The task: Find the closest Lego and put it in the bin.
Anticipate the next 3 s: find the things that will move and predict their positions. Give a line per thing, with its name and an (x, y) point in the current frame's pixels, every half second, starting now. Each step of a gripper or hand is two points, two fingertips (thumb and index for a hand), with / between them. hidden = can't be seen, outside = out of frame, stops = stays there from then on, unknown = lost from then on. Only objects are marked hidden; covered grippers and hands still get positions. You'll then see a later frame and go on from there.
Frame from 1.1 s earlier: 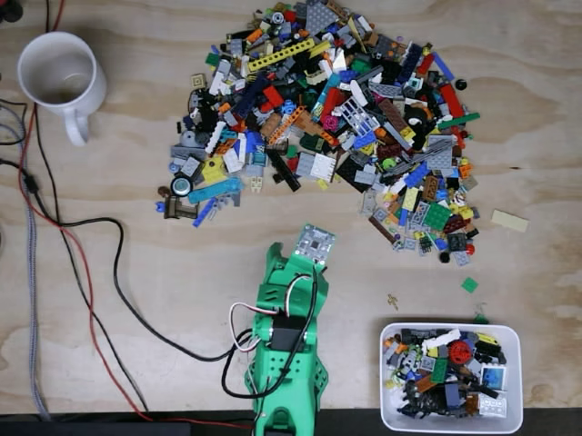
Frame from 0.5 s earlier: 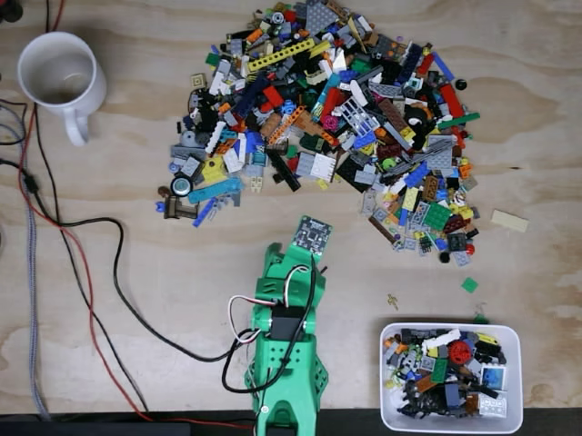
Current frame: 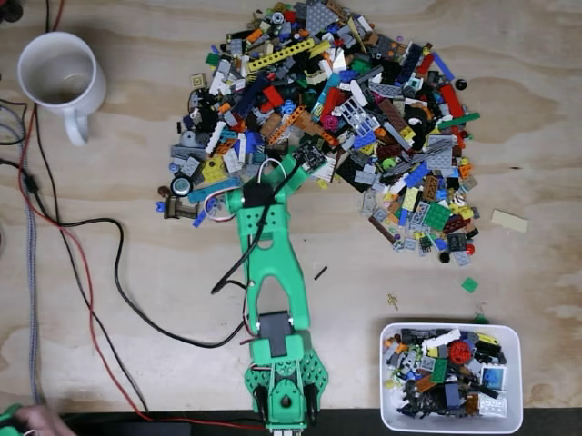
human hand: (18, 429)/(11, 411) (49, 414)/(37, 393) (46, 413)/(34, 395) outside outside outside outside
gripper: (273, 221)/(264, 207) (277, 205)/(272, 191) (284, 195)/(281, 190) (261, 201)/(258, 196) (396, 253)/(394, 247) (453, 356)/(453, 349) (468, 354)/(467, 334)

